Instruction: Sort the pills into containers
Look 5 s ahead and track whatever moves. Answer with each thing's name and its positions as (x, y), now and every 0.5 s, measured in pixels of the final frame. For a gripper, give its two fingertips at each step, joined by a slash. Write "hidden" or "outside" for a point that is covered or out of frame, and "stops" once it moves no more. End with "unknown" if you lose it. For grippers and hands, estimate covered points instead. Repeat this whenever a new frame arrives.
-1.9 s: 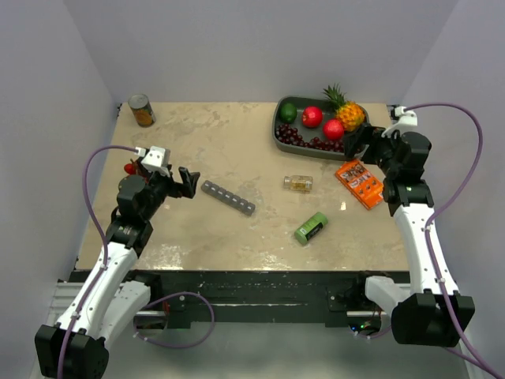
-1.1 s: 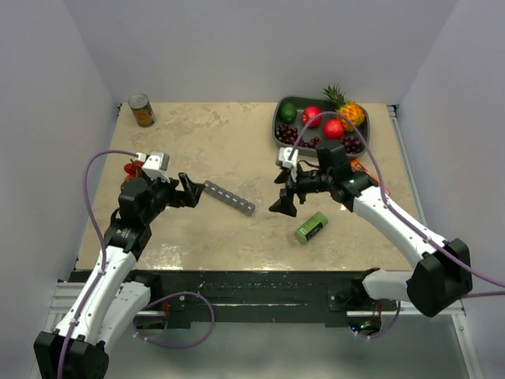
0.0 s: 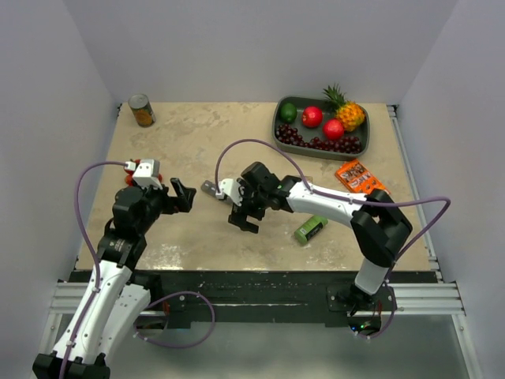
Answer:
grey weekly pill organizer: (228, 197) (228, 197) (228, 197) (228, 199) (239, 211) (240, 215) (240, 218) stops
robot's left gripper: (168, 188)/(194, 189) (167, 187)/(193, 188) (167, 187)/(192, 188) (165, 186)/(191, 187) (199, 206)/(204, 205) (212, 219)/(212, 219) (211, 222)/(211, 222) (212, 219)/(212, 219) (213, 215)/(213, 215) (207, 211)/(214, 206) (207, 219)/(213, 215)
robot's right gripper: (242, 229)/(247, 203) (239, 224)/(245, 199) (236, 219)/(244, 196) (242, 210)/(245, 200) (256, 221)/(258, 211) (257, 225)/(258, 214) stops

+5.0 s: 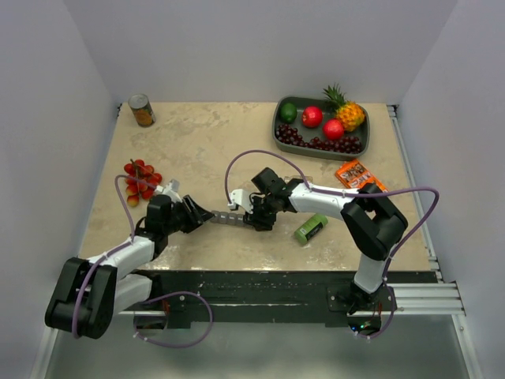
grey weekly pill organizer: (241, 220) (240, 220) (240, 219) (239, 218) (239, 218) (238, 218) (239, 218) (241, 219) (253, 210) stops
robot's left gripper: (207, 219)/(213, 215) (209, 216)/(213, 214) (211, 213)/(214, 210) (215, 209)/(219, 206) (216, 209)/(221, 204) (217, 203)/(222, 198) (217, 201)/(222, 196) (208, 186)/(216, 182) (186, 182)/(202, 181) (179, 184)/(198, 186) (176, 182)/(197, 185)
robot's right gripper: (257, 229)/(258, 218) (257, 229)/(257, 218) (257, 228)/(258, 218) (256, 228)/(257, 217) (256, 227)/(256, 217) (255, 227)/(255, 216) (255, 227)/(255, 216) (257, 225)/(256, 214) (274, 212)/(270, 201) (279, 210)/(272, 191) (297, 185)/(303, 161)

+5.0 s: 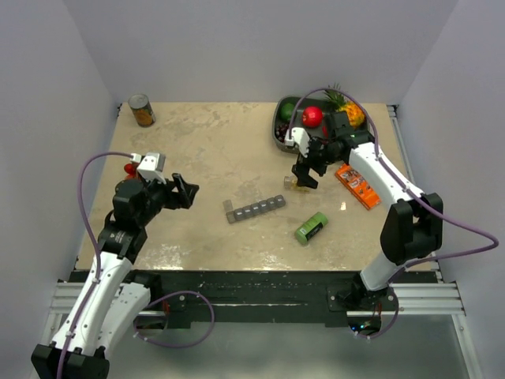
clear bottle of yellow pills: (298, 183) (298, 183) (298, 183) (298, 183) (298, 183) (298, 181) (294, 178) (291, 176) (289, 175) (286, 178) (278, 185)
robot's left gripper: (176, 182)/(197, 185) (175, 182)/(197, 185) (175, 182)/(197, 186) (176, 182)/(197, 186) (176, 183)/(197, 186) (176, 183)/(197, 186) (177, 183)/(198, 187) (178, 183)/(199, 187) (182, 182)/(203, 187) (190, 183)/(208, 191) (207, 189)/(221, 204)
robot's right gripper: (297, 185)/(303, 161) (300, 187)/(305, 165) (301, 191)/(303, 172) (299, 193)/(300, 177) (299, 192)/(300, 180) (297, 191)/(300, 179) (293, 185)/(295, 173) (290, 187)/(293, 175) (289, 187)/(291, 175) (286, 189)/(288, 176) (281, 194)/(281, 182)

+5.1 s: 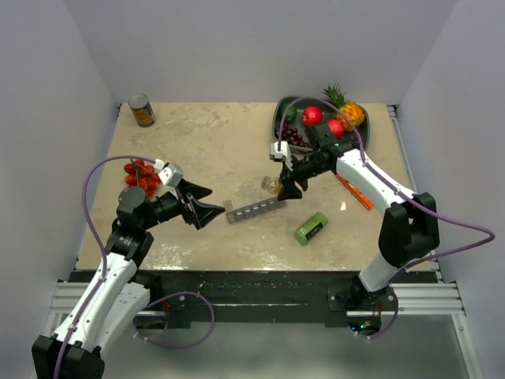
clear bottle of yellow pills: (275, 186) (268, 197) (264, 204) (266, 204) (267, 198) (266, 200) (266, 204) (268, 208) (273, 212) stops
robot's left gripper: (212, 191)/(224, 207) (239, 194)/(248, 213) (254, 194)/(262, 211) (258, 197)/(262, 205) (258, 190)/(265, 196) (258, 191)/(265, 197) (250, 192)/(261, 202) (224, 183)/(242, 201) (229, 194)/(243, 220) (227, 190)/(242, 216) (239, 200)/(247, 230)
robot's right gripper: (278, 198)/(277, 185) (269, 210)/(267, 197) (268, 216)/(265, 203) (268, 217)/(264, 204) (266, 220)/(262, 201) (264, 218)/(261, 203) (264, 221)/(261, 207) (270, 224)/(267, 209) (275, 230)/(271, 215) stops

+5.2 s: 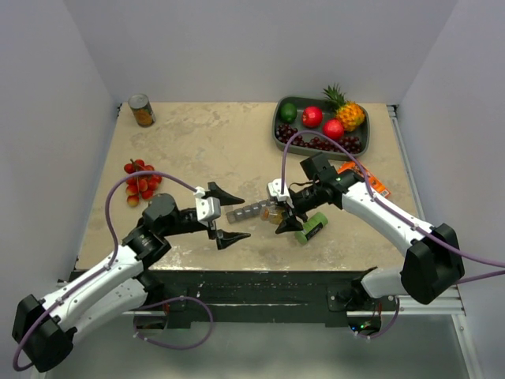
robot's left gripper: (245, 202)/(250, 233) (263, 204)/(264, 231) (267, 208)/(269, 222) (269, 210)/(271, 221) (263, 210)/(270, 213) (251, 215)/(266, 216) (243, 211)/(252, 234) (262, 202)/(267, 225) (268, 206)/(271, 219) (266, 203)/(273, 208) (256, 203)/(273, 211)

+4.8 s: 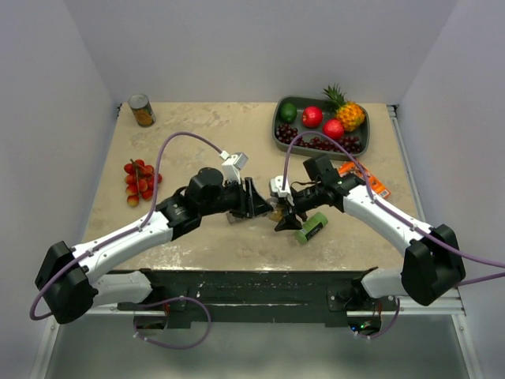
robot's left gripper: (263, 206)/(272, 208) (248, 201)/(260, 224) (261, 204)/(265, 234) (268, 207)/(270, 222) (267, 206)/(272, 213) (260, 209)/(277, 209) (242, 208)/(253, 233) (266, 200)/(271, 226) (269, 205)/(272, 217) (266, 211)/(273, 210) (253, 213)/(272, 215)

